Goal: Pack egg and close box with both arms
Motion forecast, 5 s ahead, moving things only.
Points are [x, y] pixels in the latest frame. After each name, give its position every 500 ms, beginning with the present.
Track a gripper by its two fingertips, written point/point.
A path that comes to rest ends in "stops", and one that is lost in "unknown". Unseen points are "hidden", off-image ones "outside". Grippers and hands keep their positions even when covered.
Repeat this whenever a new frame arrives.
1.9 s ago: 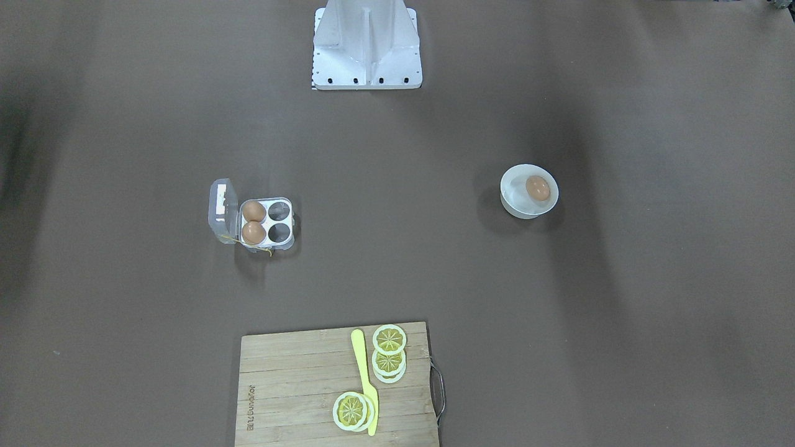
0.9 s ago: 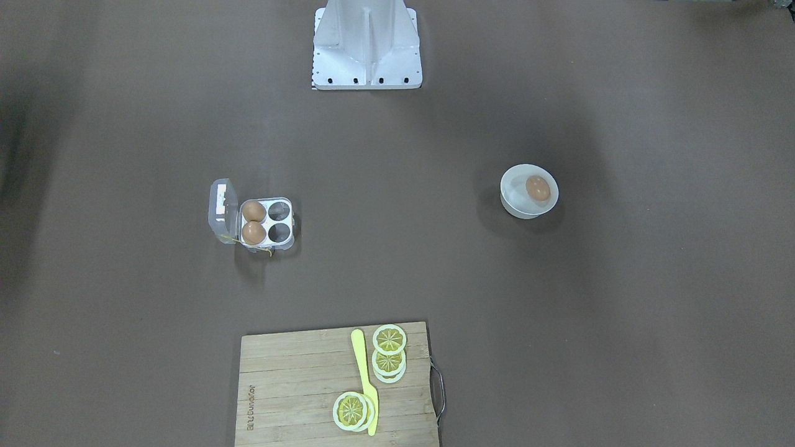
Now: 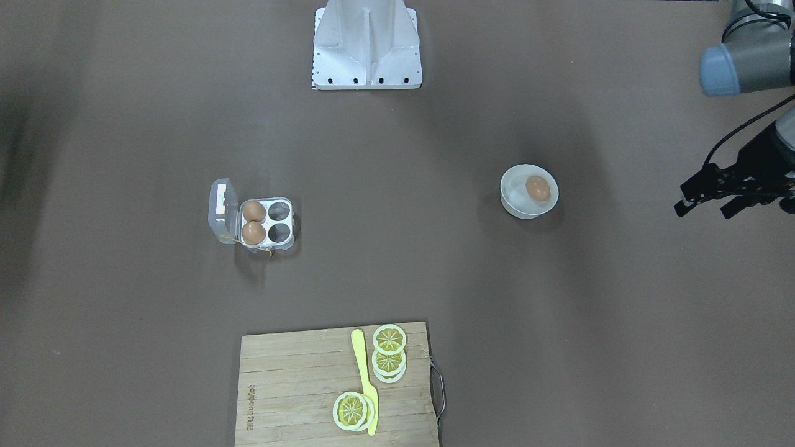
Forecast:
robot's left gripper: [722, 215]/[678, 213] [660, 218]/[618, 218] [610, 216]/[569, 218] [583, 203]/[545, 207] [581, 196]/[544, 202] [560, 189]/[524, 196] [546, 187]/[510, 194] [543, 186]/[506, 194] [545, 187]/[510, 195] [549, 185]/[516, 194] [550, 183]/[517, 192]

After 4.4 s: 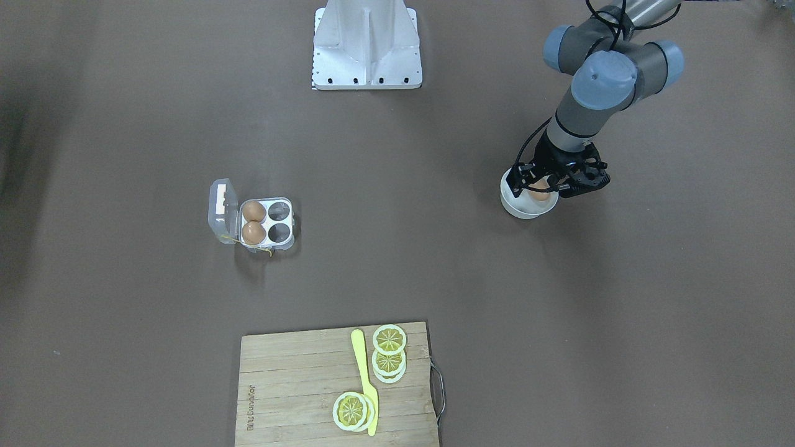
brown egg: [538, 187] [537, 187] [536, 187] [535, 187] [530, 190] [526, 192] [527, 189] [528, 186] [529, 182] [518, 179] [503, 177]
robot's left gripper: [548, 186]/[515, 194] [550, 183]/[517, 192] [547, 183]/[514, 192] [545, 184]/[512, 194] [539, 187]/[509, 196] [535, 189]/[510, 196] [532, 191]/[513, 196] [533, 191]/[514, 196] [536, 181]/[516, 185] [534, 173]/[513, 177] [513, 171]/[491, 175]

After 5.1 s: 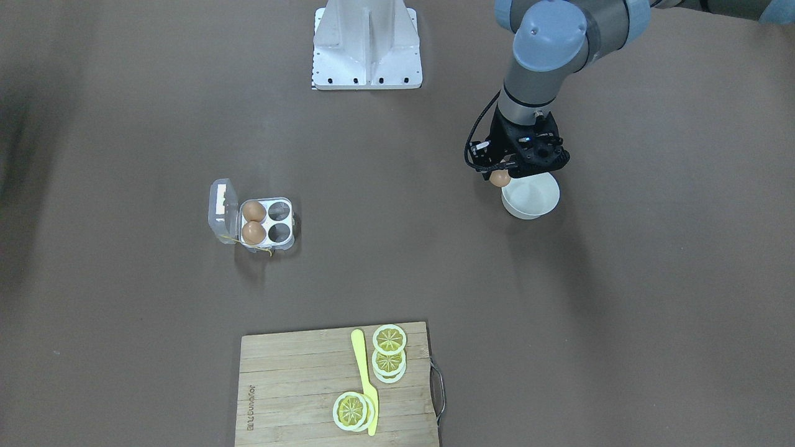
brown egg: [499, 176] [475, 186] [448, 197] [416, 208] [380, 210] [342, 205] [304, 201] [296, 203] [288, 204] [280, 206] [277, 206]
robot's left gripper: [509, 172]/[487, 177] [486, 182]/[463, 186] [459, 196]/[435, 198] [425, 210]/[402, 211] [389, 213]/[365, 212] [349, 207]/[325, 204] [315, 205]/[291, 199] [294, 203]/[270, 197] [288, 208]/[265, 201] stops

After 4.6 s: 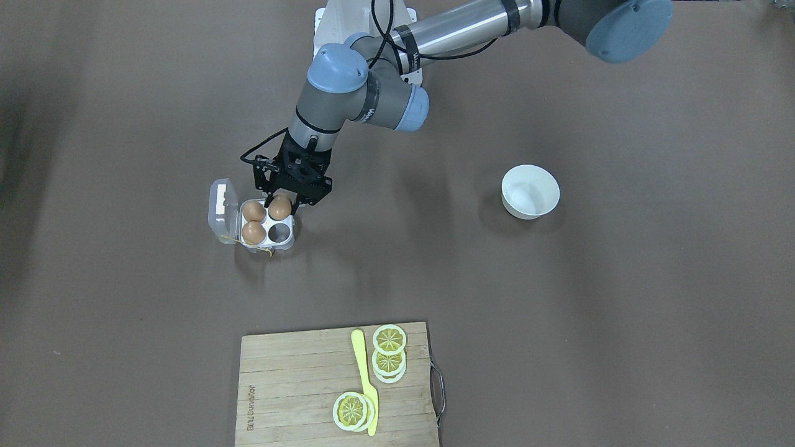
robot's left gripper: [290, 212]/[268, 206] [285, 211]/[262, 204] [283, 210]/[261, 203] [284, 212]/[262, 204] [286, 214]/[263, 206] [290, 214]/[260, 205] [294, 215]/[255, 202] [319, 216]/[274, 201] [370, 223]/[323, 207] [451, 229]/[404, 213] [546, 221]/[499, 205]

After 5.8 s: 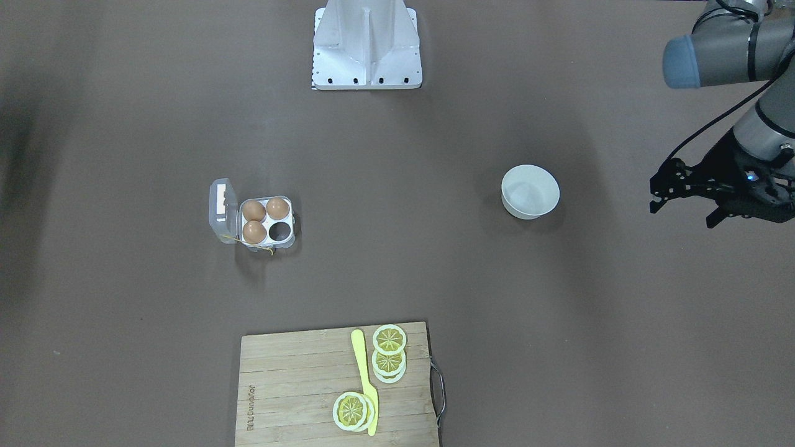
robot's left gripper: [701, 225]/[650, 211] [771, 218]/[715, 204] [792, 208]/[742, 194] [794, 207]/[747, 194] outside/[751, 190] outside/[756, 181] outside/[765, 172] outside/[770, 170] outside/[772, 164] stops
robot's right gripper: outside outside outside outside outside [11, 201]/outside [42, 195]/[3, 214] [69, 204]/[34, 222] [108, 231]/[84, 243] [148, 237]/[136, 243] [170, 239]/[165, 241]

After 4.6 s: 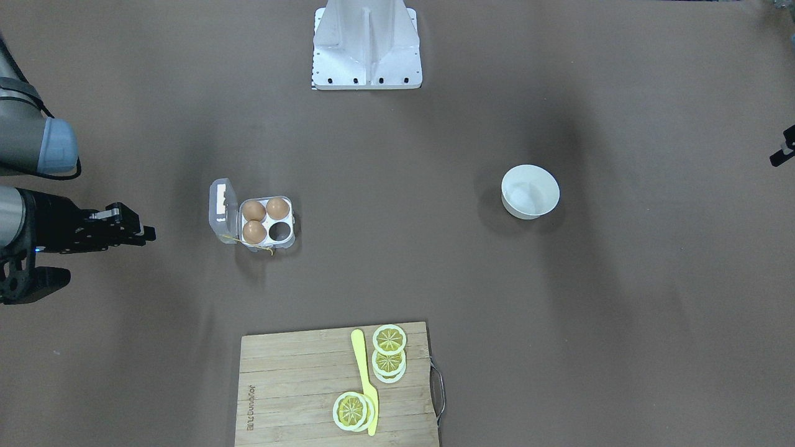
robot's right gripper: [151, 238]/[140, 243] [173, 238]/[168, 241] [193, 230]/[192, 231] [206, 225]/[204, 225] [216, 219]/[215, 220] [231, 225]/[229, 226] [239, 226]/[238, 227] [216, 239]/[210, 242] [163, 251]/[142, 260] [85, 258]/[44, 271] outside

